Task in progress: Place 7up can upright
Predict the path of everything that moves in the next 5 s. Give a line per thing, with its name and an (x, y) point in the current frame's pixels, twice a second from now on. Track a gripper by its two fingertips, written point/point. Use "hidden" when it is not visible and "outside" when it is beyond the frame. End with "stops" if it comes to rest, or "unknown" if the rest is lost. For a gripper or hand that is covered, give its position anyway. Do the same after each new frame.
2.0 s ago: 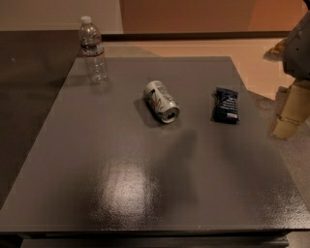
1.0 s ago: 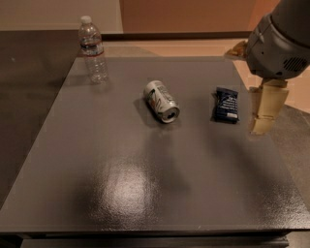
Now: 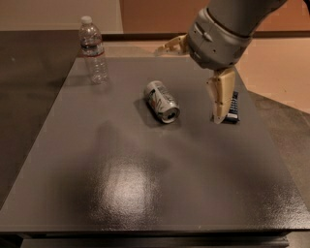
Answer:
robot gripper with beige fingers: (155, 53)/(217, 123) (138, 59)/(208, 116) (123, 66)/(199, 108) (122, 67)/(197, 96) (121, 67)/(196, 92) (125, 69)/(202, 90) (132, 76)/(210, 88) (132, 85)/(207, 91) (131, 92)/(202, 94) (132, 98)/(202, 95) (131, 102)/(201, 96)

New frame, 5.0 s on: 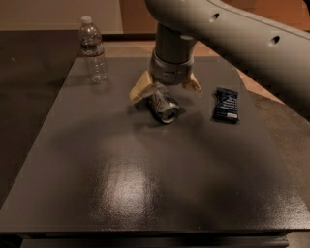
silver 7up can: (161, 102) (162, 102) (164, 101) (163, 97) (155, 86) (148, 77) (143, 72) (141, 69) (141, 67) (147, 66) (159, 63)
robot gripper with beige fingers: (131, 102)/(201, 96) (143, 109)/(189, 102) (150, 109)/(182, 103) (148, 103)/(178, 101) (138, 89)/(169, 93) (130, 77)/(160, 87) (125, 67)/(153, 86) (125, 61)/(150, 84) (126, 59)/(149, 83) (132, 56)/(152, 82) (148, 50)/(159, 77)

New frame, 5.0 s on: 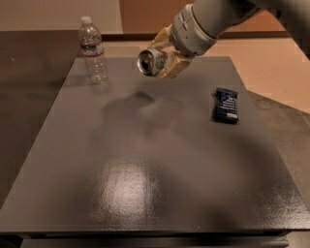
silver 7up can: (159, 63) (166, 58) (171, 53) (172, 54) (170, 64) (163, 79) (157, 89) (165, 88) (173, 86) (179, 79) (184, 73)
robot gripper with beige fingers: (148, 50)/(159, 77) (156, 46)/(164, 71) (162, 44)/(165, 64) (163, 45)/(163, 62) (160, 52)/(157, 66) (154, 68)/(150, 81) (151, 78)/(143, 91) (167, 78)/(153, 89) (183, 77)/(162, 88) (190, 72)/(166, 83) (198, 66)/(170, 77)

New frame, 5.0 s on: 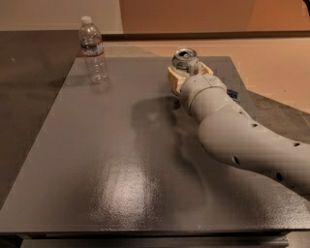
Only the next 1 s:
silver 7up can: (184, 73) (185, 76) (186, 86)
robot gripper with beige fingers: (198, 66)/(170, 77) (204, 65)/(164, 77) (222, 63)/(148, 77)

